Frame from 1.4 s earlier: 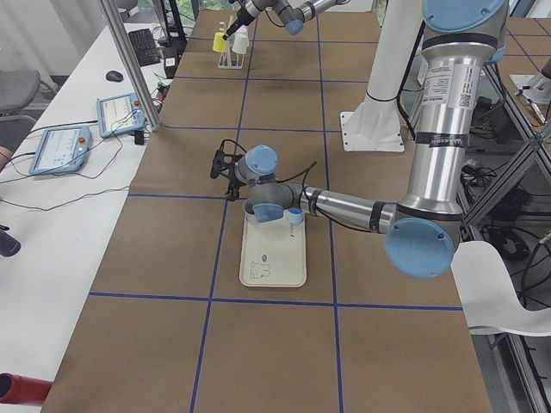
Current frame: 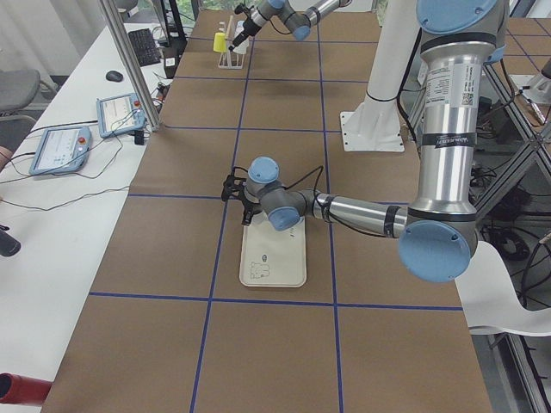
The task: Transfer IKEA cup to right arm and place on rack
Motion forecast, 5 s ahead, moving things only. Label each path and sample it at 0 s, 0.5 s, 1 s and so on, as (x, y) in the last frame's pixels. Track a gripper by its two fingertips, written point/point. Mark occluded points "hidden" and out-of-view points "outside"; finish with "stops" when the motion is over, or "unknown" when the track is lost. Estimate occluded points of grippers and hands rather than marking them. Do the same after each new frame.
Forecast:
grey cup: (251, 211) (247, 198) (242, 185) (236, 158) hidden hidden (244, 70) (252, 67) (260, 63) (268, 60) (267, 61)
robot's left gripper: (245, 223)/(250, 207) (250, 218)/(250, 216) (247, 197)/(247, 197) (237, 164)/(237, 164) (238, 128)/(238, 127) (239, 98)/(238, 97) (247, 83)/(247, 83) (257, 77)/(257, 76) (265, 75)/(265, 74) (273, 72)/(273, 71) (275, 71)/(275, 71)
robot's right gripper: (230, 51)/(236, 47) (231, 52)/(237, 47) (231, 54)/(237, 50) (238, 64)/(243, 61) (250, 69)/(255, 72) (262, 63)/(270, 75) (264, 55)/(273, 71) (264, 51)/(274, 69) stops

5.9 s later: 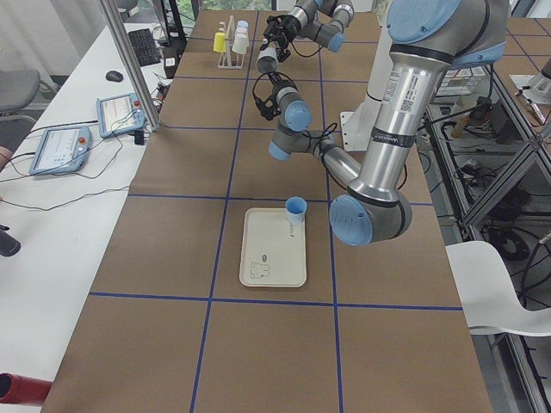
grey cup: (267, 61) (244, 66) (228, 51) (214, 33) (202, 17) (209, 20) (215, 23) (217, 25) (219, 27) stops
robot's left gripper: (280, 85)/(269, 68) (266, 109)/(257, 87) (250, 137)/(247, 113) (238, 156)/(237, 134) (235, 161)/(235, 139) (236, 159)/(236, 137) (236, 157)/(237, 135) (235, 155)/(236, 133) (235, 156)/(236, 134) (236, 164)/(236, 142) (249, 173)/(251, 153)
robot's right gripper: (261, 51)/(269, 65) (242, 59)/(246, 67) (220, 49)/(224, 48) (201, 25)/(206, 20) (197, 15)/(202, 7) (206, 21)/(210, 14) (211, 22)/(215, 15) (214, 22)/(218, 15) stops

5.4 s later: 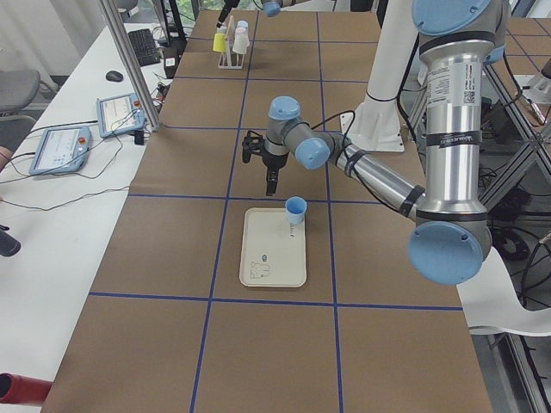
light blue cup: (295, 211) (295, 211) (295, 211) (295, 211) (295, 211) (295, 211) (290, 194) (282, 171) (274, 148) hidden hidden
robot's left gripper: (267, 193)/(268, 173) (287, 213)/(288, 192) (299, 220)/(301, 199) (301, 222)/(302, 202) (301, 223)/(302, 205) (302, 221)/(303, 205) (302, 214)/(302, 212) (302, 196)/(302, 195) (282, 155)/(282, 154) (265, 122)/(265, 122) (251, 106)/(251, 105)
robot's right gripper: (218, 28)/(223, 21) (223, 34)/(227, 27) (226, 33)/(229, 27) (227, 33)/(230, 27) (227, 34)/(230, 28) (227, 34)/(230, 28) (227, 35)/(230, 29) (227, 38)/(231, 32) (230, 45)/(235, 41) (234, 49)/(240, 47) (237, 50)/(245, 51)

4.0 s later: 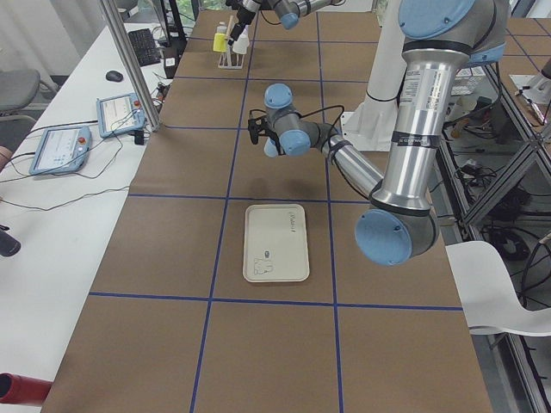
light blue cup: (273, 146) hidden (243, 91) (245, 84) (247, 75) (250, 67) (253, 62) (255, 59) stops
robot's left gripper: (280, 151)/(280, 151) (264, 120)/(263, 120) (250, 105)/(250, 105) (247, 94)/(246, 93) (252, 82)/(252, 82) (257, 75)/(257, 75) (262, 68)/(261, 68) (263, 66)/(263, 65) (264, 63)/(263, 63) (264, 63)/(264, 63) (266, 67)/(261, 57)
robot's right gripper: (230, 46)/(235, 42) (235, 49)/(241, 48) (237, 50)/(245, 51) (238, 51)/(248, 57) (239, 48)/(252, 59) (241, 46)/(256, 60) (242, 48)/(257, 62) (243, 50)/(258, 63) (245, 51)/(260, 65) stops

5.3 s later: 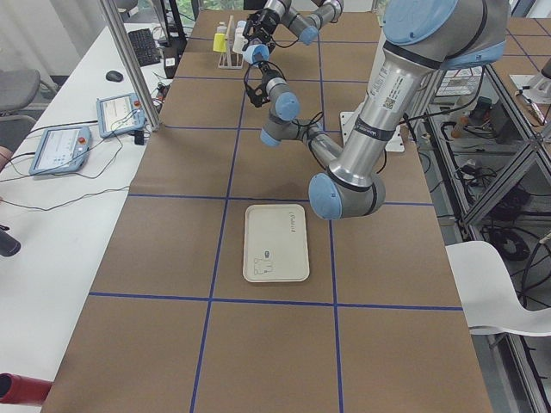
light blue cup: (256, 54) (237, 43) (223, 32) (213, 22) (213, 17) (213, 12) (214, 10) (216, 13) (219, 17) (221, 21) (221, 25)
robot's left gripper: (267, 73)/(258, 55) (255, 89)/(245, 70) (238, 123)/(230, 101) (220, 156)/(215, 132) (202, 173)/(200, 149) (194, 180)/(196, 158) stops
robot's right gripper: (244, 52)/(255, 62) (226, 36)/(235, 47) (212, 25)/(219, 29) (203, 17)/(209, 16) (200, 7)/(205, 3) (203, 5)/outside (208, 8)/(213, 1) (210, 11)/(215, 5) (211, 14)/(216, 8) (213, 17)/(218, 10) (214, 19)/(221, 11)

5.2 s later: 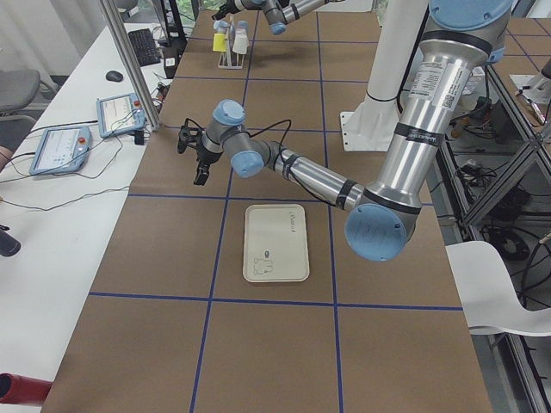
robot's left gripper: (196, 184)/(199, 163) (195, 193)/(202, 174) (193, 199)/(201, 179) (182, 225)/(194, 204) (185, 257)/(197, 231) (196, 260)/(205, 232) (202, 257)/(209, 228) (209, 256)/(216, 227) (216, 268)/(220, 239) (220, 284)/(222, 255) (224, 291)/(228, 261)
robot's right gripper: (213, 19)/(220, 10) (213, 19)/(219, 10) (209, 9)/outside outside outside outside (260, 6)/outside (262, 9)/(259, 0) (269, 12)/(266, 4) stops

